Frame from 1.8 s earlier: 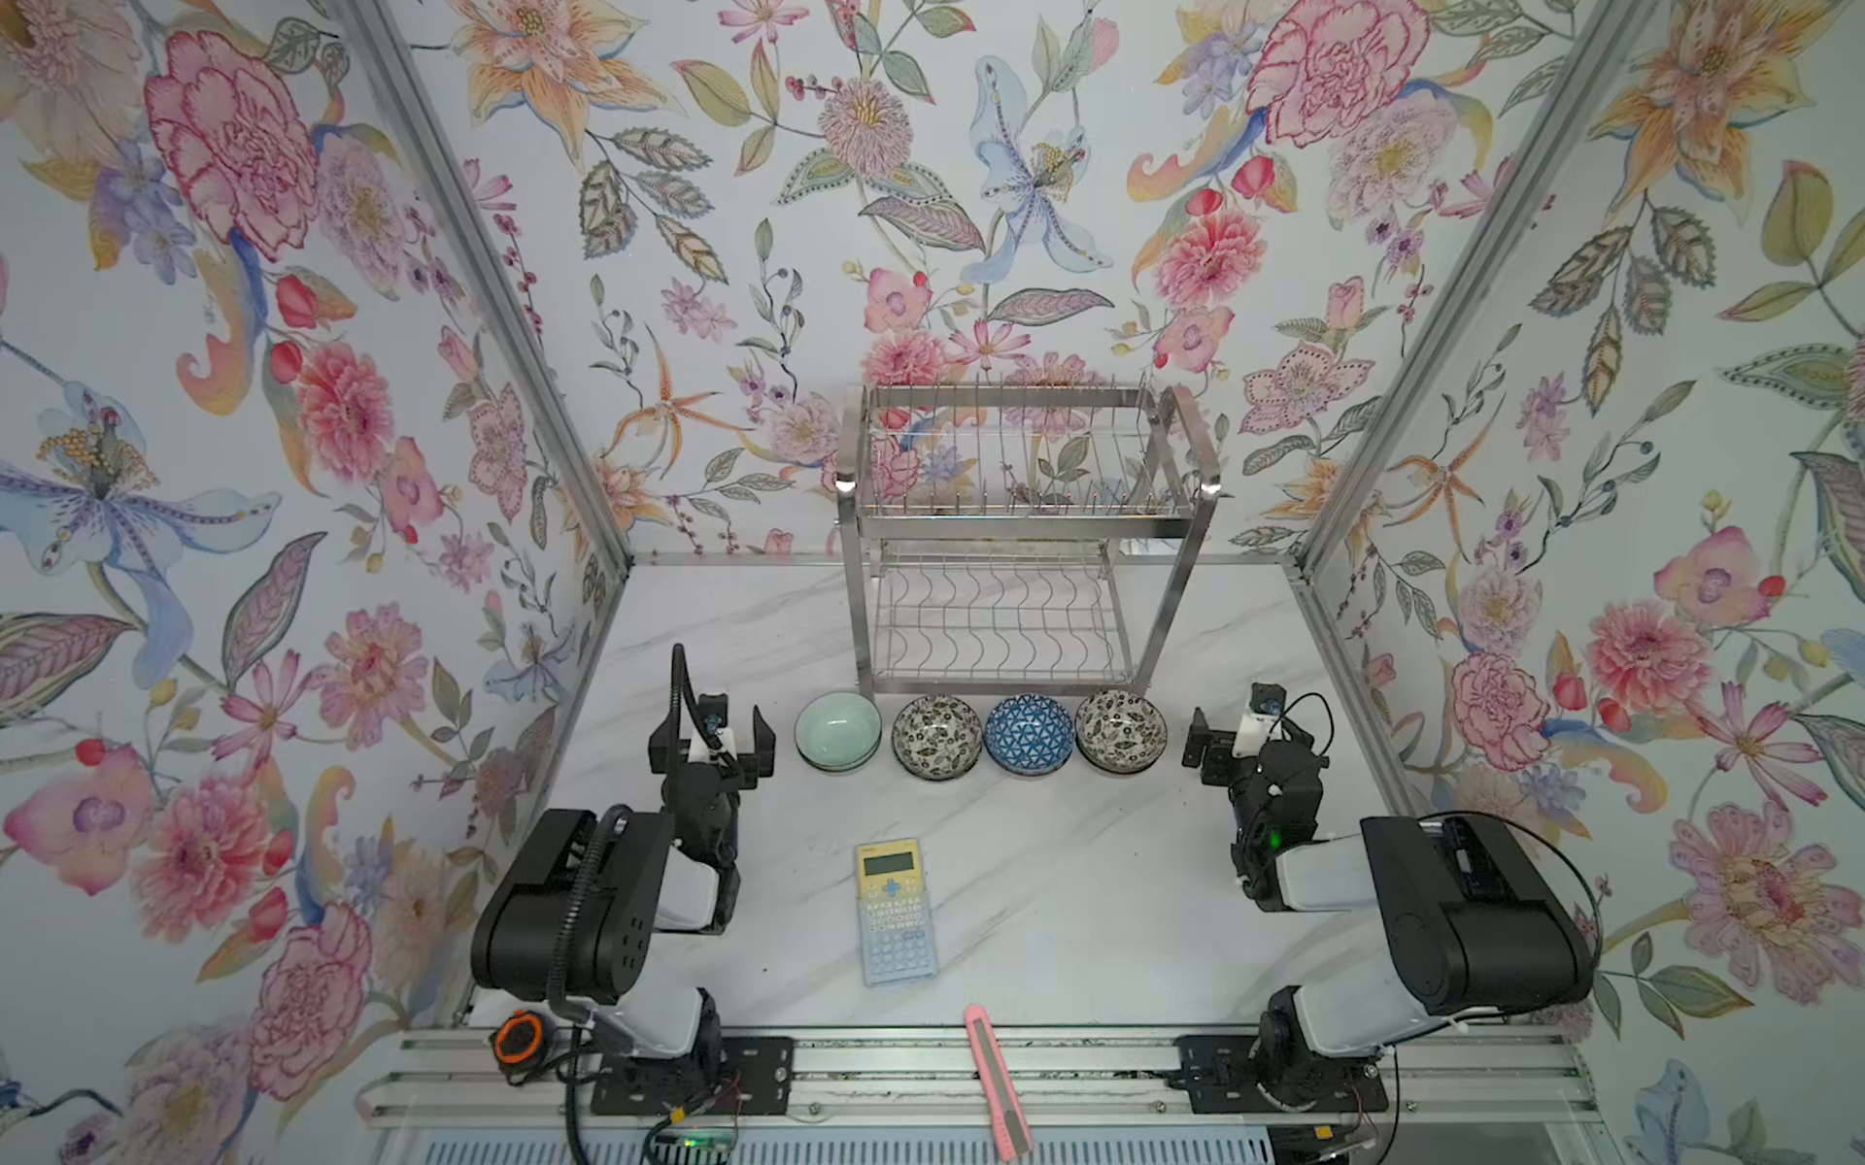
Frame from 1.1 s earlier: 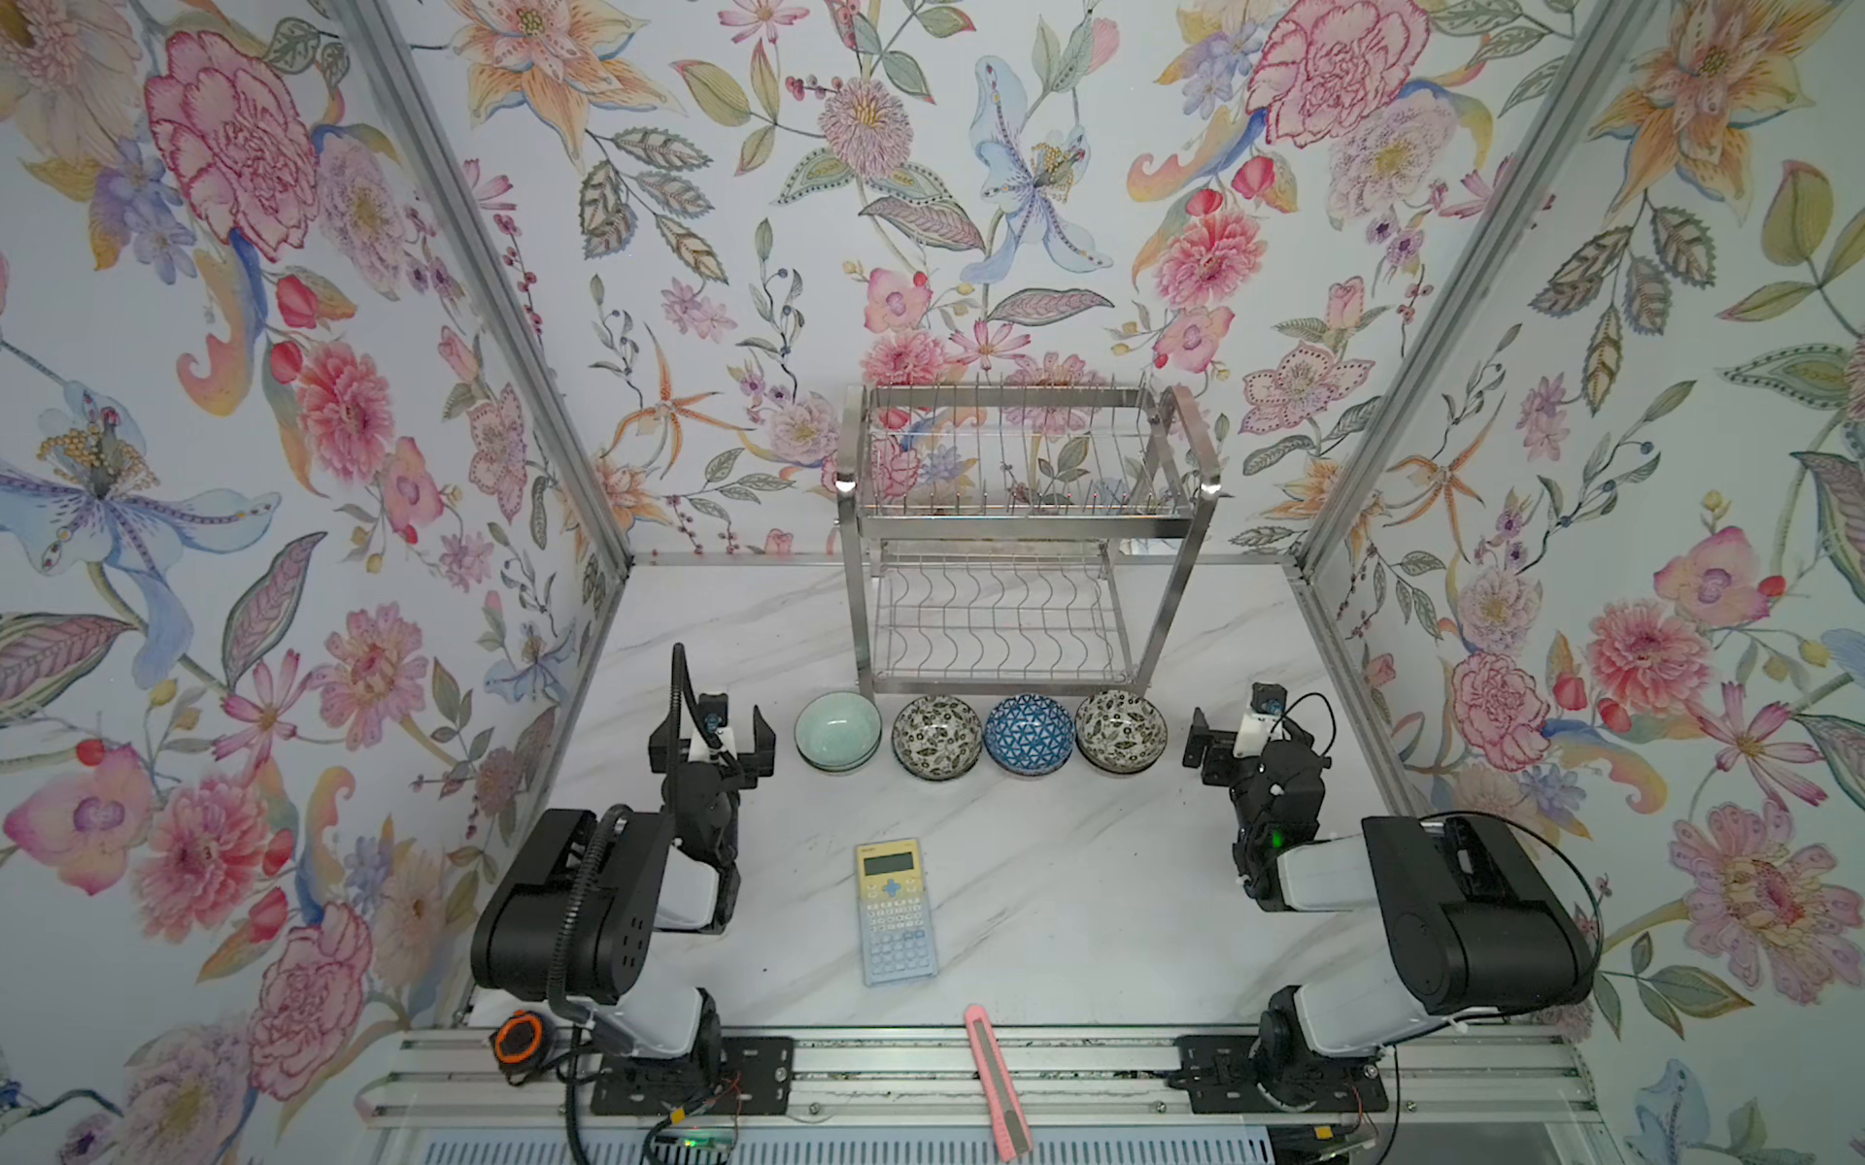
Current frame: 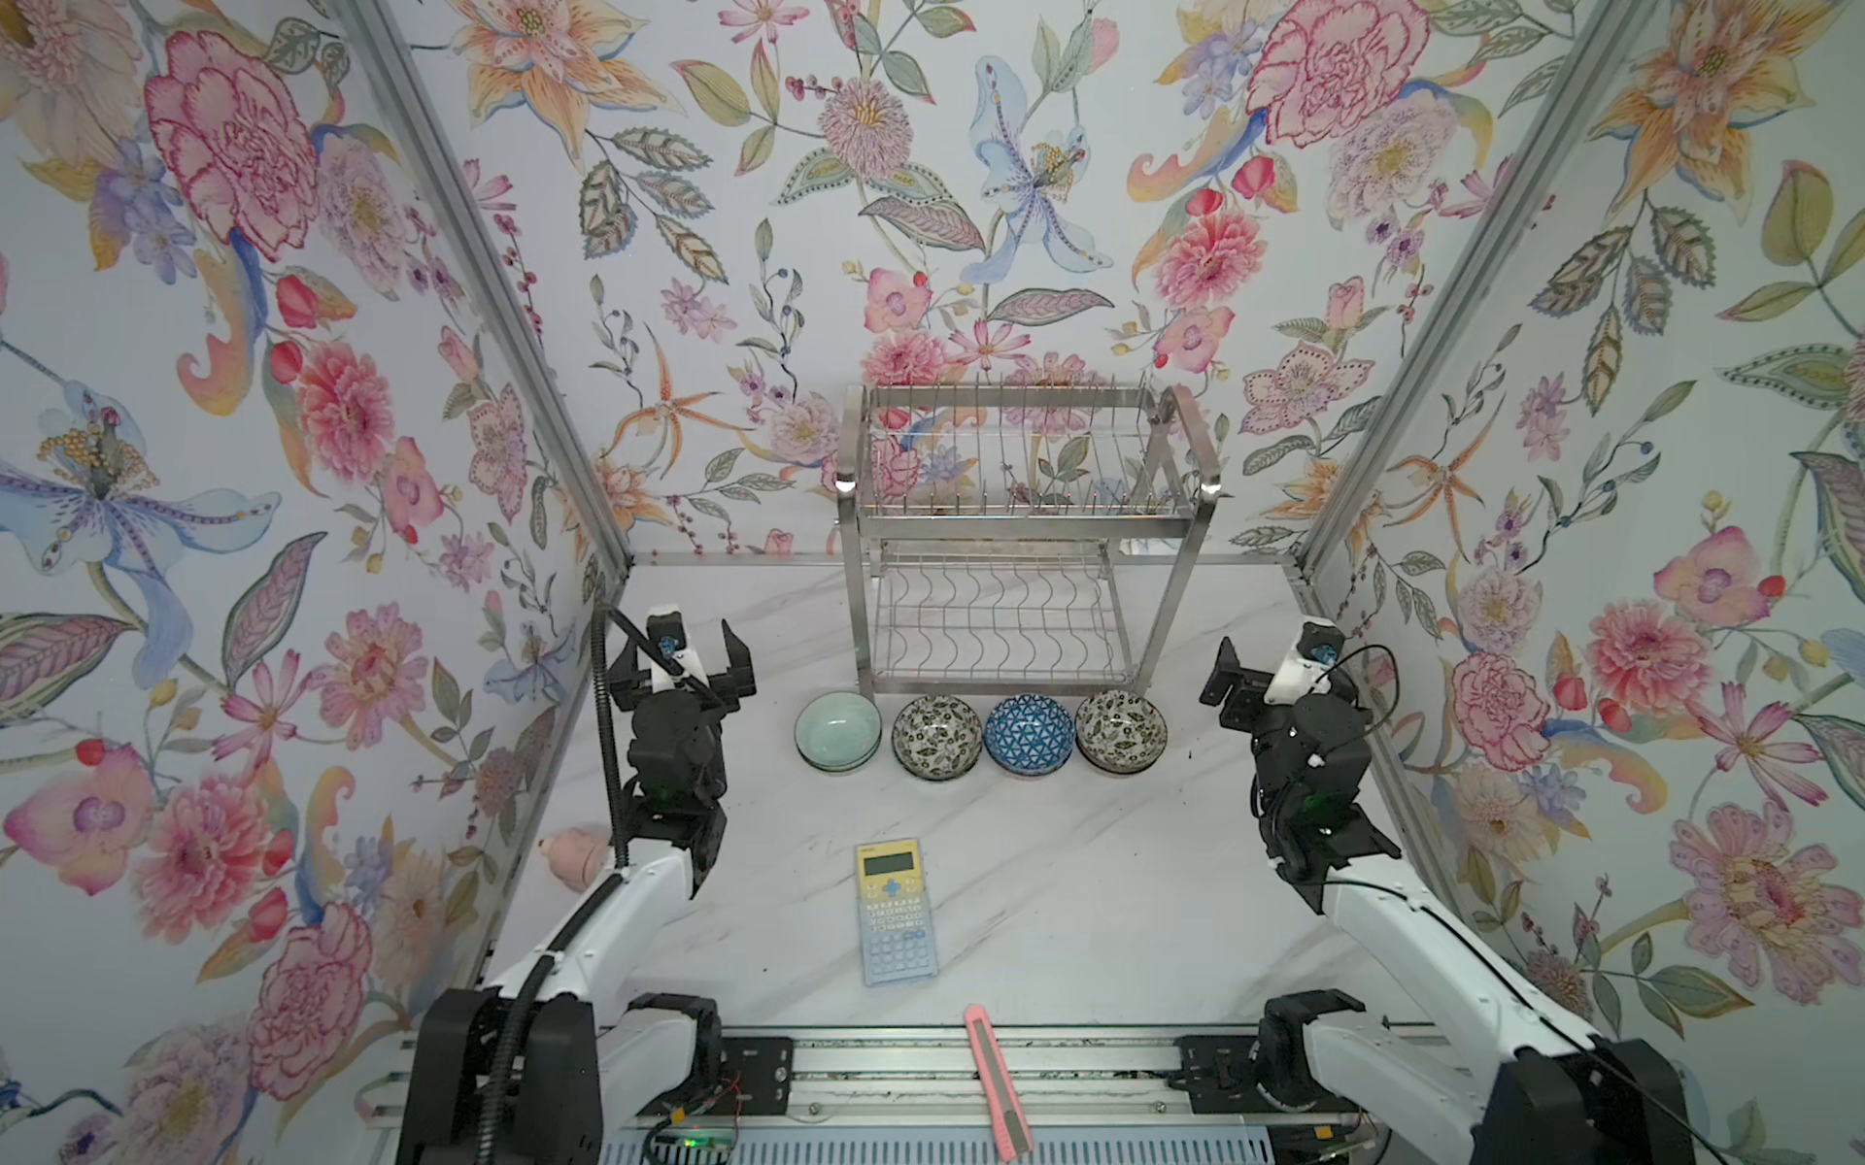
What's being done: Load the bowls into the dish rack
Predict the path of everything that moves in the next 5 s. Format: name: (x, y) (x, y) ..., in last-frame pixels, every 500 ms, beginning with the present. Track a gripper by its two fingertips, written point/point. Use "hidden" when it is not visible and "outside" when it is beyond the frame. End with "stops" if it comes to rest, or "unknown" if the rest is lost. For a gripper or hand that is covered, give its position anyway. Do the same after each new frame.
robot's left gripper: (638, 640)/(725, 626) (737, 676)/(814, 683) (758, 708)/(830, 716) (768, 718)/(837, 725) (774, 724)/(834, 729) (790, 711)/(820, 713) (796, 712)/(815, 714) (796, 712)/(811, 713) (801, 710)/(802, 710) (798, 699)/(800, 699) (783, 699)/(812, 700)
robot's right gripper: (1224, 643)/(1309, 659) (1141, 632)/(1226, 616) (1160, 643)/(1244, 631) stops

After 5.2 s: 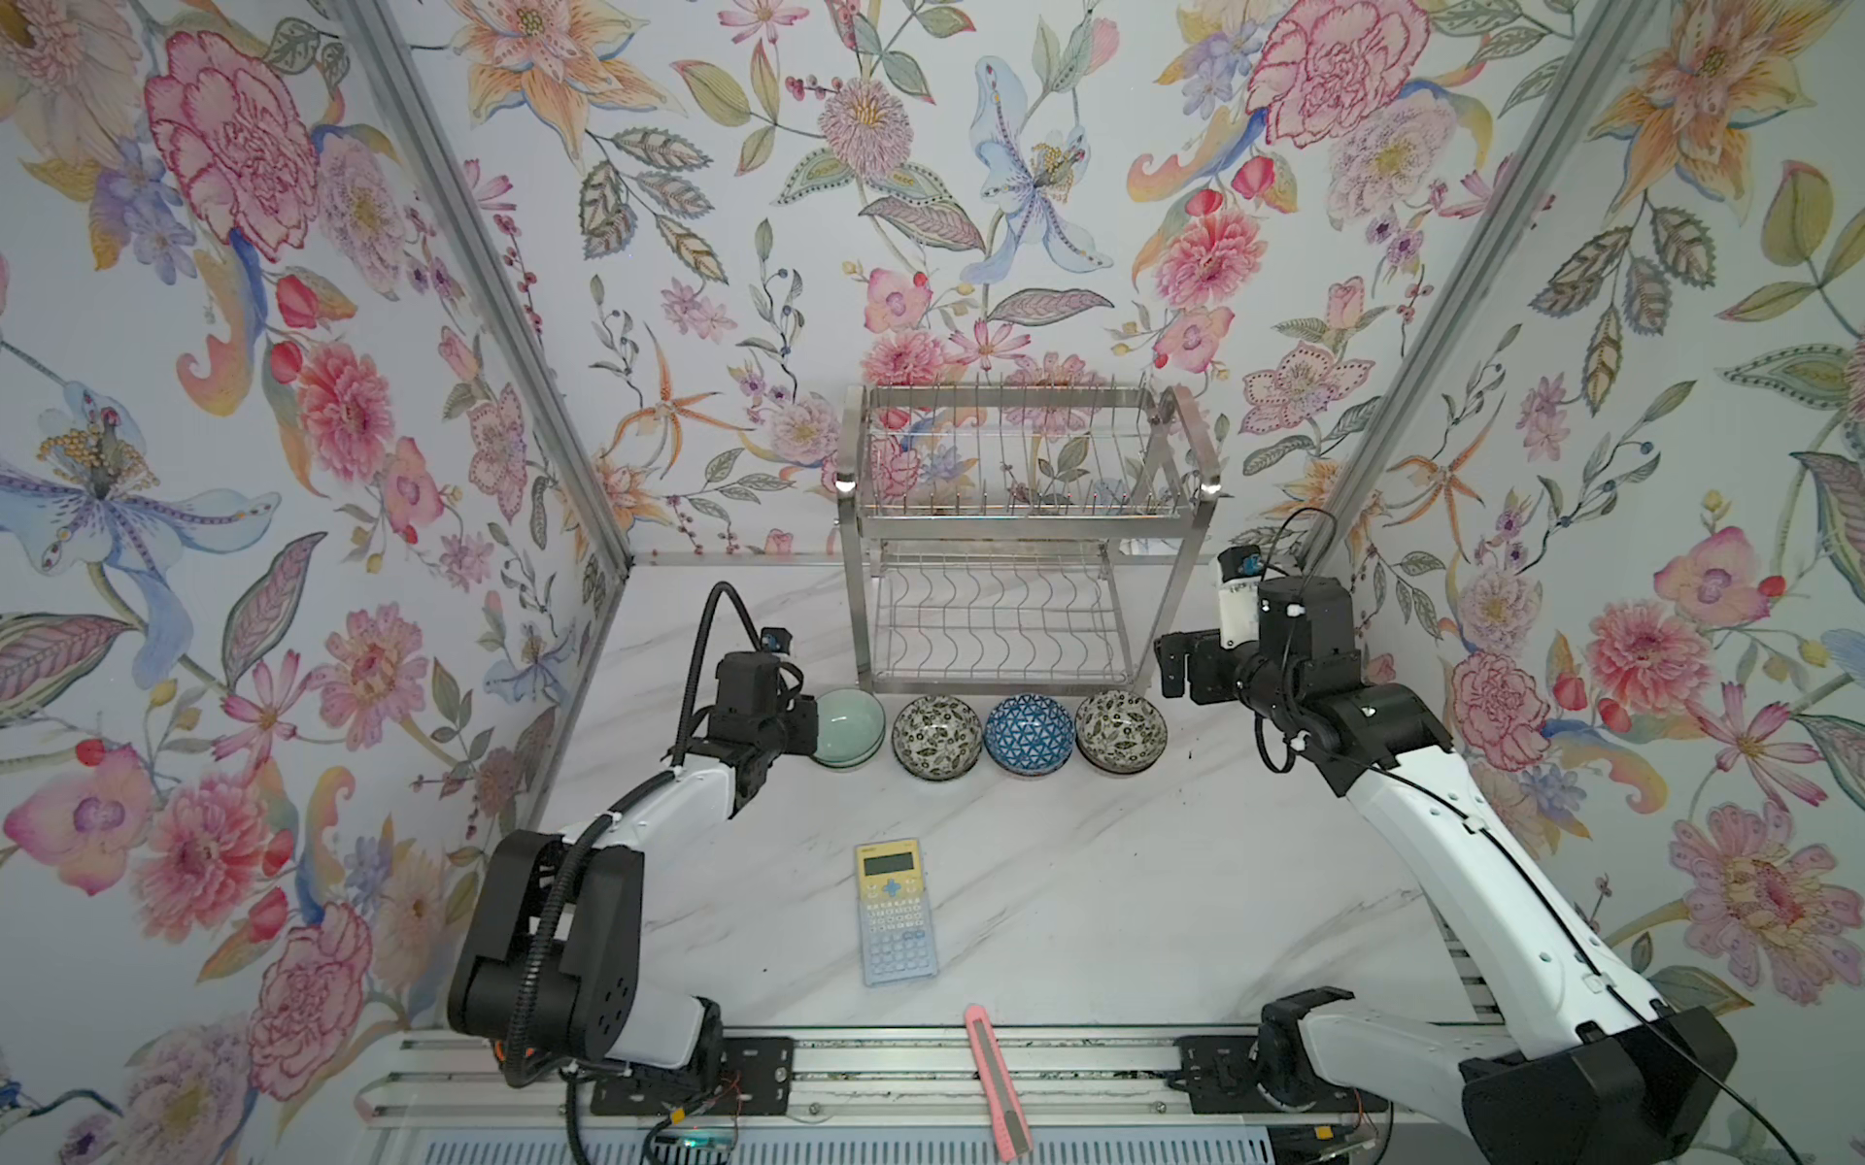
robot's left gripper: (785, 705)/(813, 707) (795, 714)/(810, 715) (805, 712)/(807, 712) (805, 714)/(807, 714) (803, 709)/(804, 710) (805, 717)/(812, 718) (808, 715)/(810, 716) (811, 713)/(816, 713) (809, 708)/(875, 722) stops

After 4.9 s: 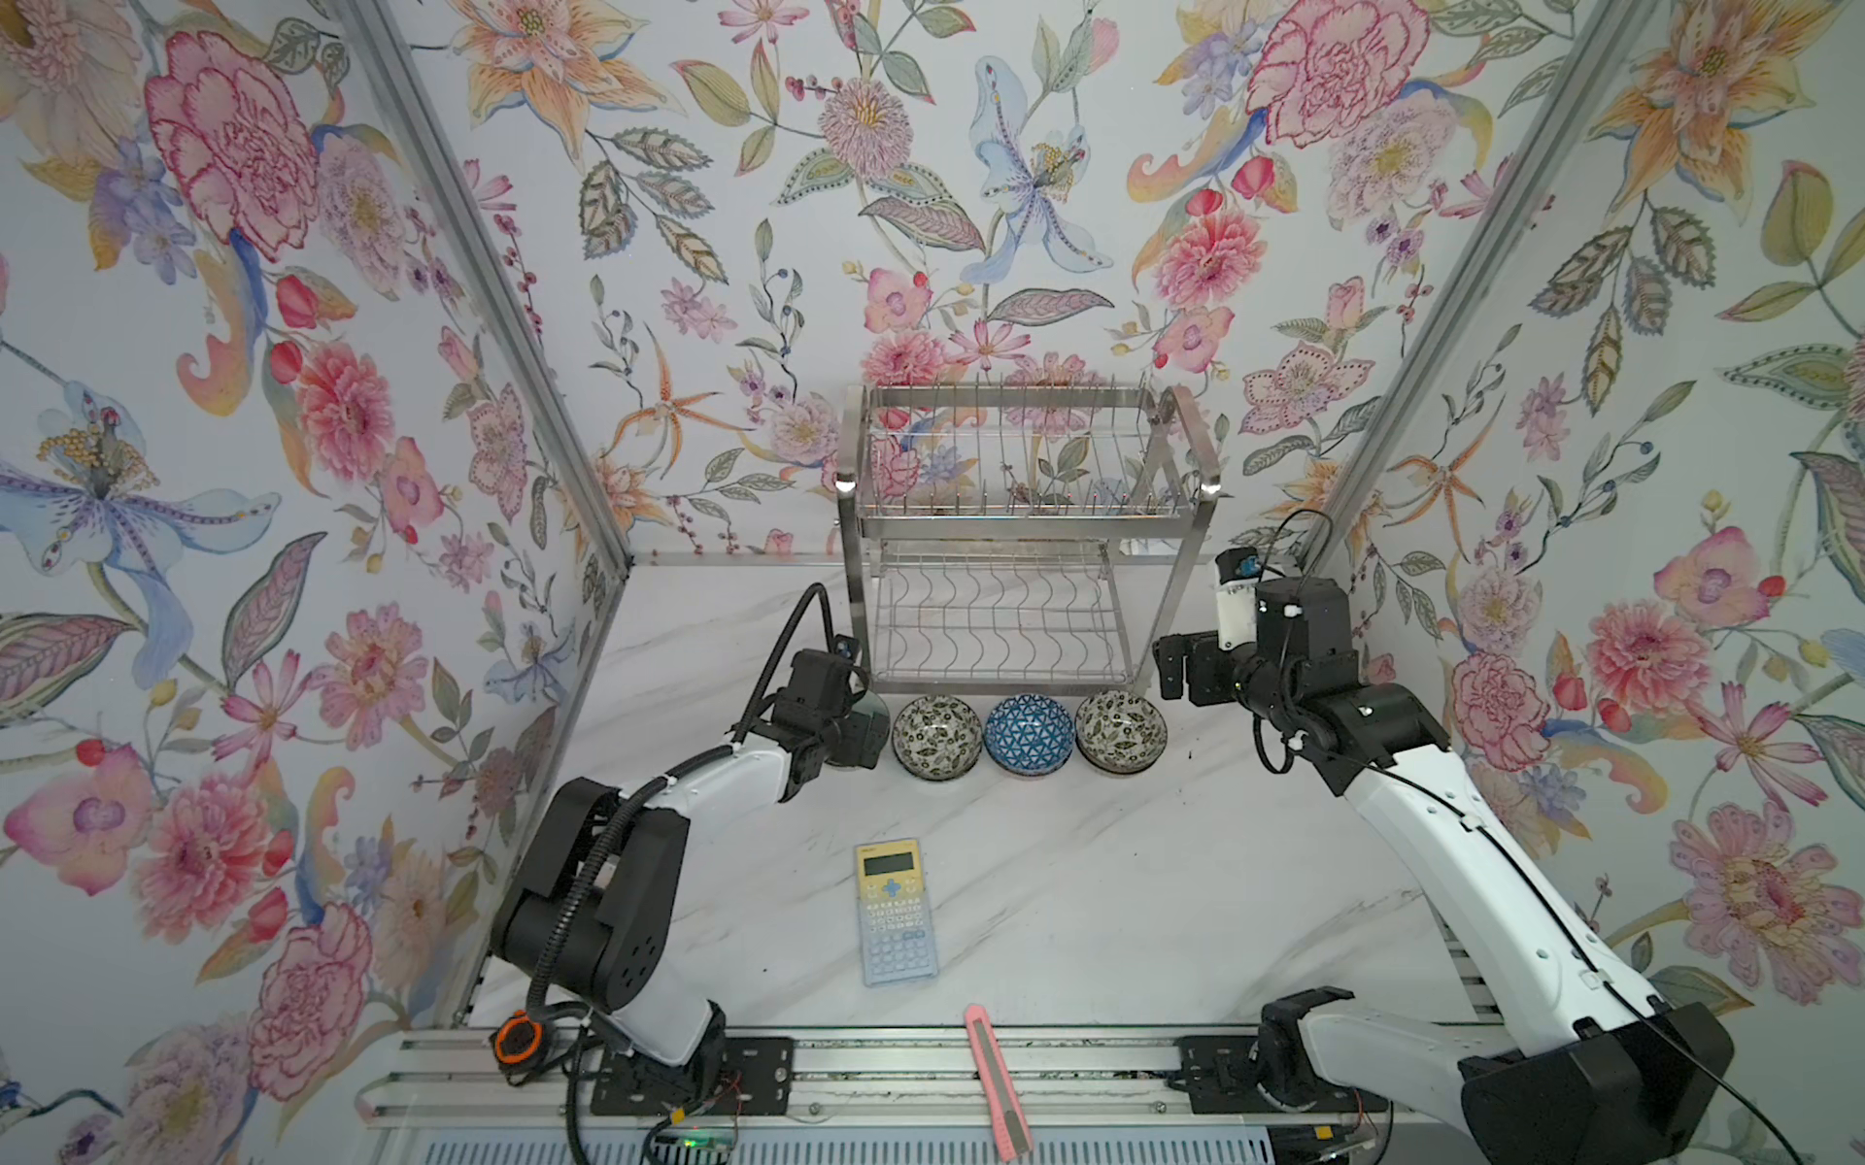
pale green bowl: (848, 725) (848, 725) (848, 725) (849, 724) (850, 722) (847, 719) (882, 715) (941, 715) (973, 714) (982, 714) (1032, 655)
robot's left gripper: (809, 710)/(876, 729) (809, 709)/(864, 725) (812, 713)/(840, 719) (813, 713)/(820, 714) (814, 706)/(819, 707) (807, 700)/(810, 701) (823, 687)/(826, 687) (910, 694)/(913, 695) (937, 690)/(941, 691) (918, 675)/(960, 687) (729, 608)/(818, 622)
robot's right gripper: (1156, 647)/(1238, 637) (1156, 649)/(1237, 639) (1155, 650)/(1237, 640) (1155, 650)/(1237, 640) (1155, 650)/(1237, 640) (1153, 650)/(1235, 640) (1121, 657)/(1197, 645) (991, 694)/(1053, 679) (981, 706)/(1016, 703) (1012, 709)/(1015, 709) (1071, 643)/(1075, 642)

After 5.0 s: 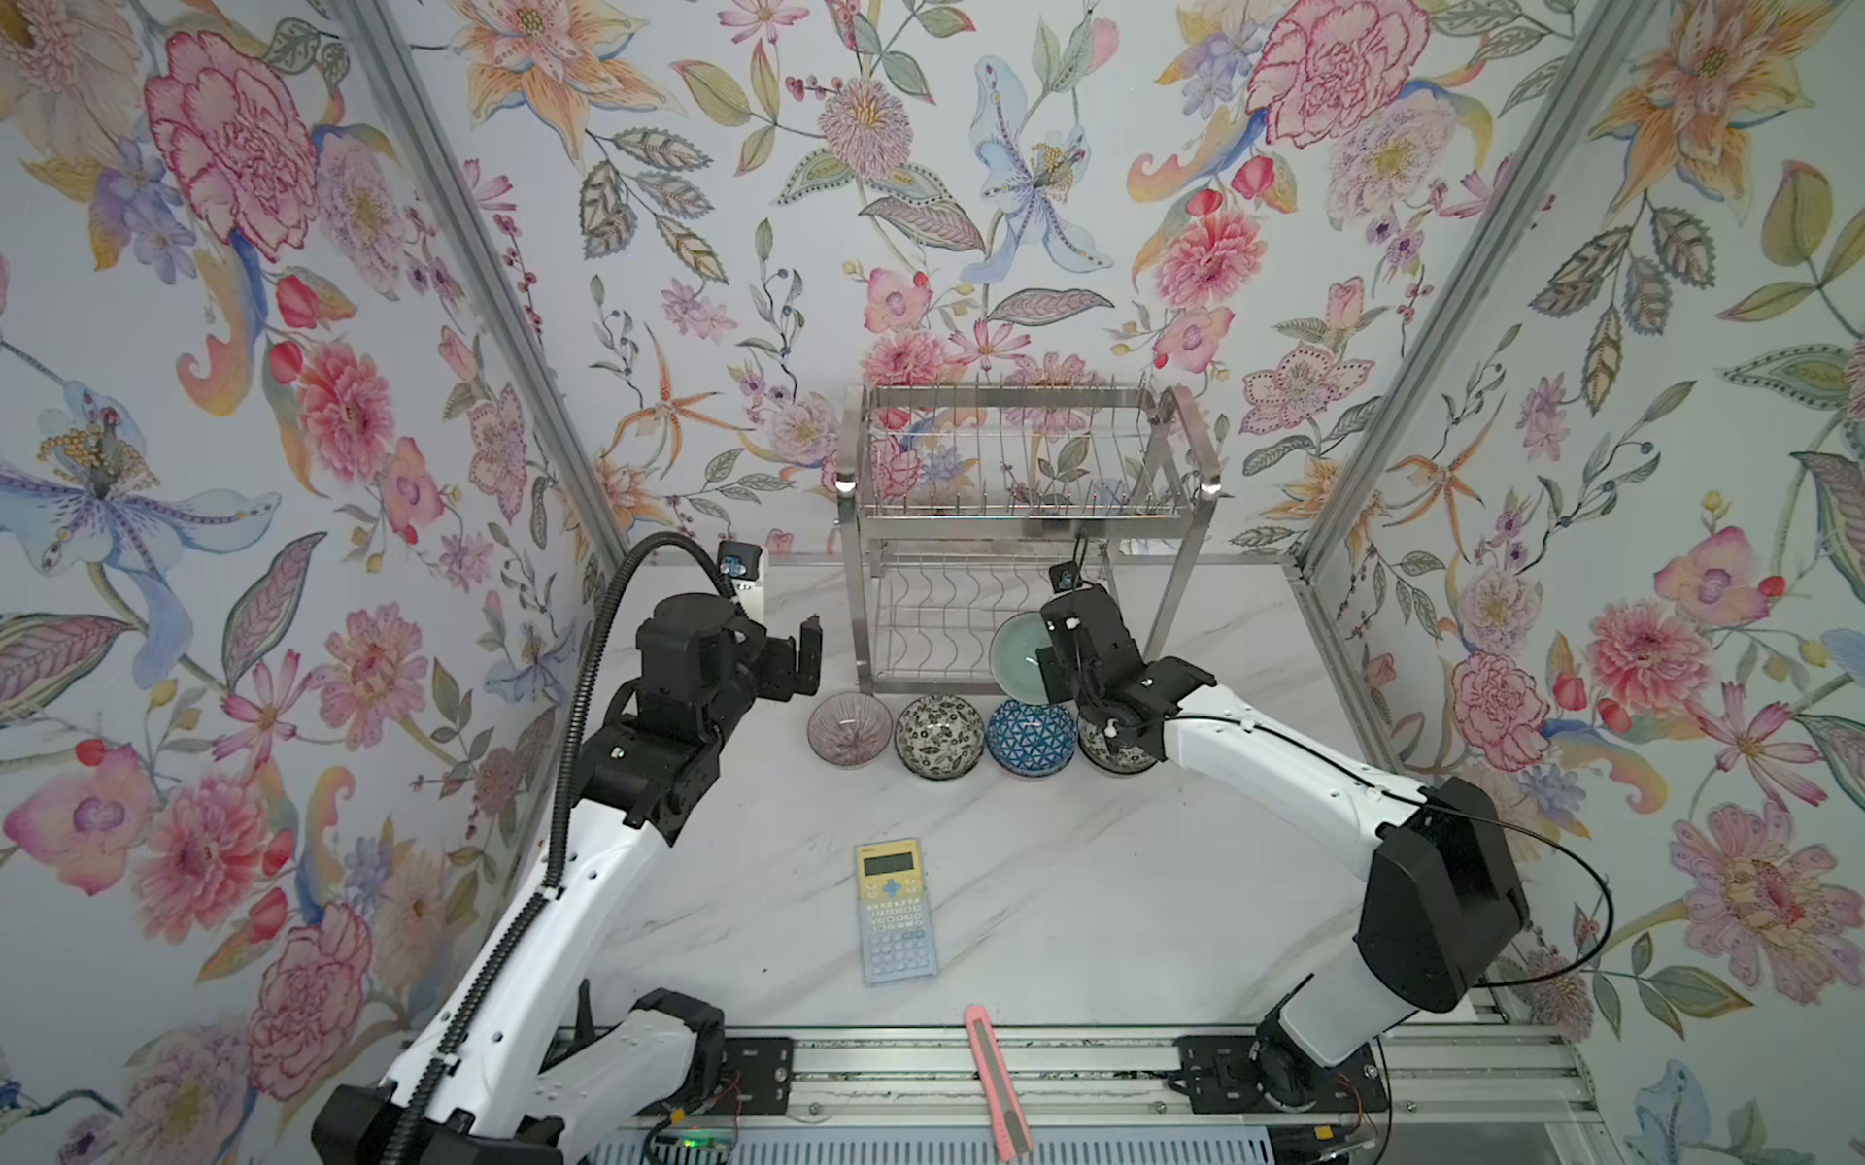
pale green bowl: (1032, 655) (1061, 626) hidden hidden hidden hidden hidden (1087, 571) stops
robot's left gripper: (729, 608)/(818, 622) (710, 647)/(794, 663) (708, 645)/(791, 660) (711, 645)/(794, 660) (711, 646)/(794, 661) (711, 646)/(794, 661) (714, 646)/(797, 662) (715, 647)/(797, 663) (716, 647)/(798, 664) (718, 648)/(799, 665) (740, 660)/(819, 680)
robot's right gripper: (1071, 643)/(1075, 642) (1104, 611)/(1107, 609) (1092, 579)/(1094, 577) (1093, 553)/(1095, 551) (1102, 541)/(1104, 540) (1096, 543)/(1098, 541) (1086, 556)/(1098, 546) (1042, 580)/(1085, 539) (1000, 637)/(1049, 590) (1003, 665)/(1065, 618) (1028, 669)/(1097, 632)

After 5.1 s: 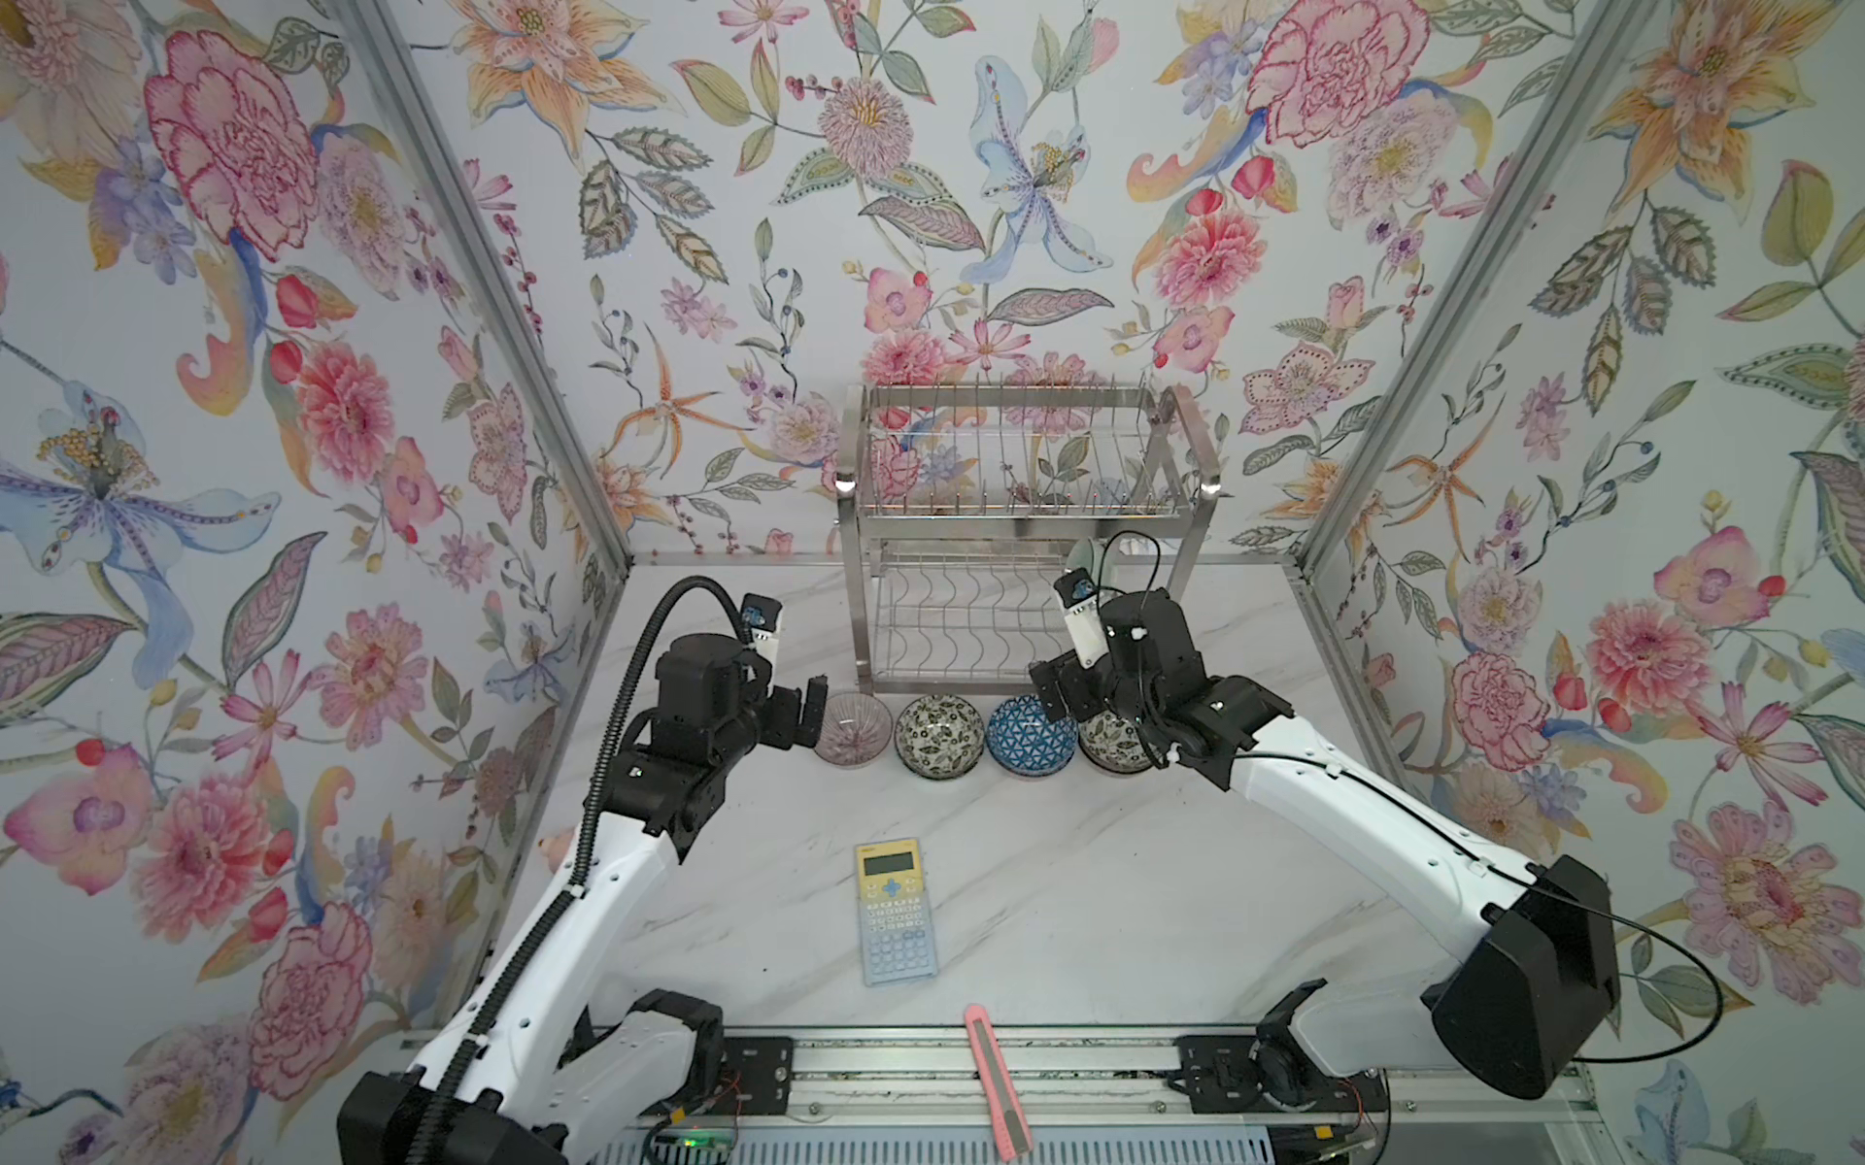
robot's left gripper: (745, 661)/(825, 682) (802, 670)/(878, 690) (847, 689)/(914, 709) (862, 704)/(917, 722) (871, 715)/(918, 730) (879, 719)/(917, 732) (884, 718)/(916, 728) (895, 718)/(915, 725) (901, 718)/(910, 720) stops
robot's right gripper: (1033, 669)/(1103, 632) (1066, 662)/(1140, 638) (1083, 665)/(1158, 646) (1108, 667)/(1186, 652) stops

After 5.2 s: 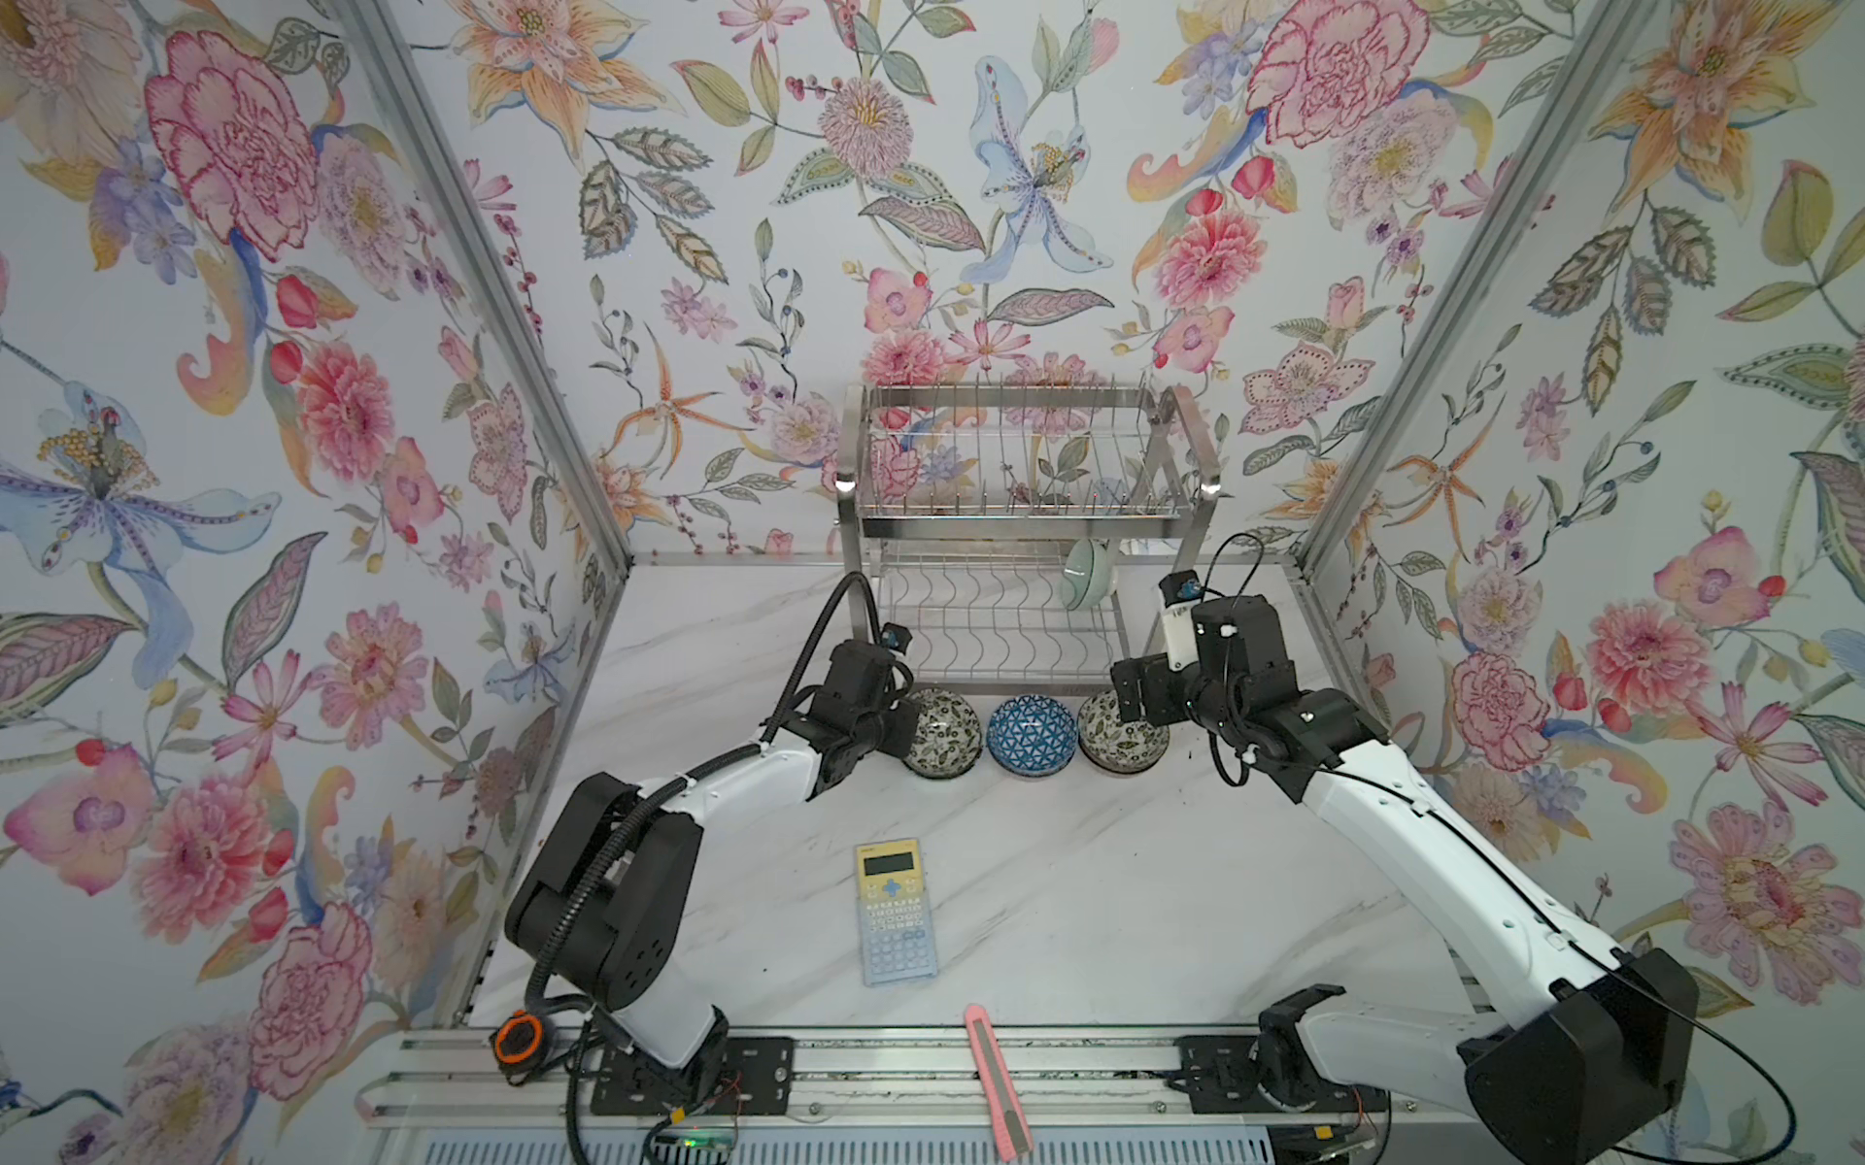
black and white floral bowl: (938, 734) (938, 732) (938, 733) (938, 734) (939, 732) (940, 730) (941, 728) (952, 714) (969, 705) (986, 705) (988, 705)
robot's left gripper: (902, 707)/(905, 708) (902, 705)/(905, 706) (903, 708)/(905, 709) (891, 703)/(915, 711) (897, 711)/(916, 717) (906, 716)/(910, 717) (902, 705)/(905, 706) (903, 677)/(907, 678) (934, 684)/(937, 685) (953, 688)/(956, 689) (953, 685)/(957, 686)
robot's right gripper: (1114, 673)/(1192, 656) (1113, 673)/(1192, 657) (1113, 673)/(1192, 657) (1113, 673)/(1192, 657) (1113, 673)/(1192, 657) (1114, 673)/(1192, 657) (1114, 673)/(1192, 657) (1085, 682)/(1161, 663) (1026, 682)/(1096, 662) (1001, 688)/(1067, 673) (1000, 692)/(1050, 685)

